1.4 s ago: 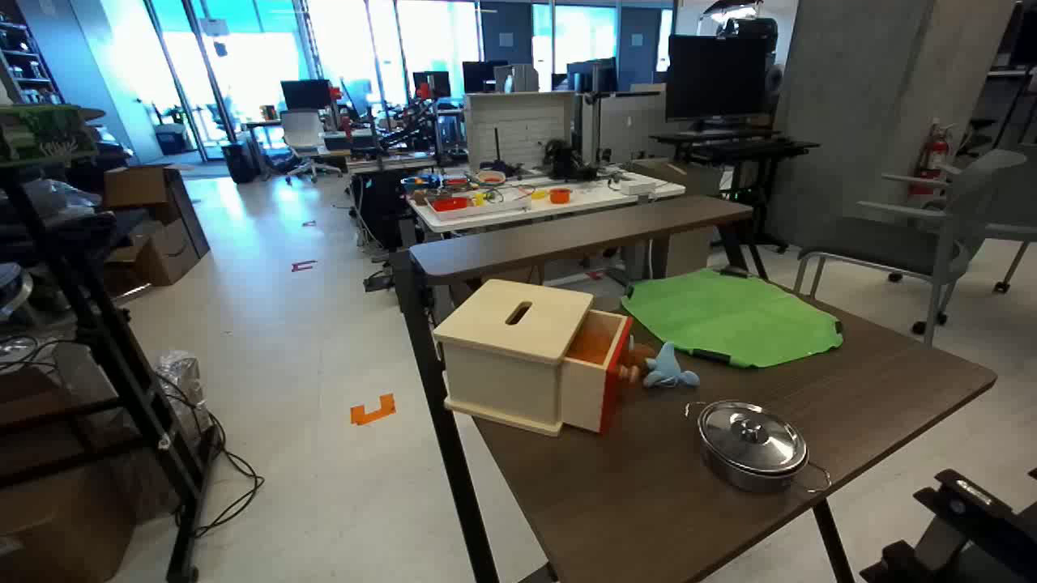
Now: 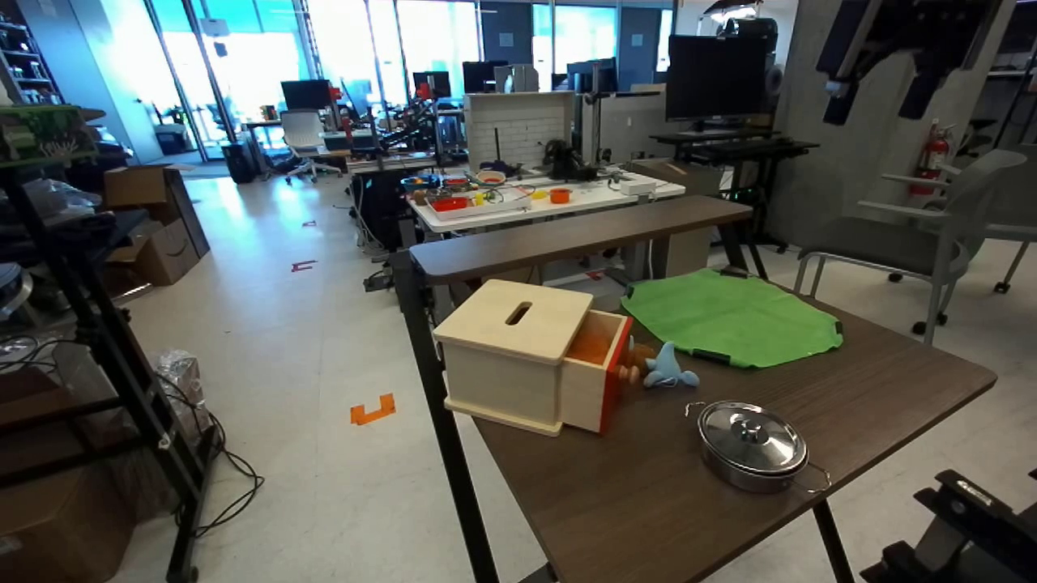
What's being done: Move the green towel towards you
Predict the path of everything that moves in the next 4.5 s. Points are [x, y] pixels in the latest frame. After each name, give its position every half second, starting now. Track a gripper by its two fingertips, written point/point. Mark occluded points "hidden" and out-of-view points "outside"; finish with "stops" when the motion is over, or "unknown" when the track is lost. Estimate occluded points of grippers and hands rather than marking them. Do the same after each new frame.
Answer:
green towel: [732, 317] [732, 317] [732, 317] [736, 319] [741, 321] [747, 324] [765, 335] [788, 361] [822, 387] [825, 390]
gripper: [907, 117]/[837, 124] [818, 207]/[762, 208] [770, 248]/[722, 250] [759, 276]/[713, 278] [764, 305]/[717, 308] [778, 312]/[730, 320] [788, 327]/[742, 340] [811, 348]/[762, 365] [851, 374]/[800, 394] [844, 343]/[793, 362]

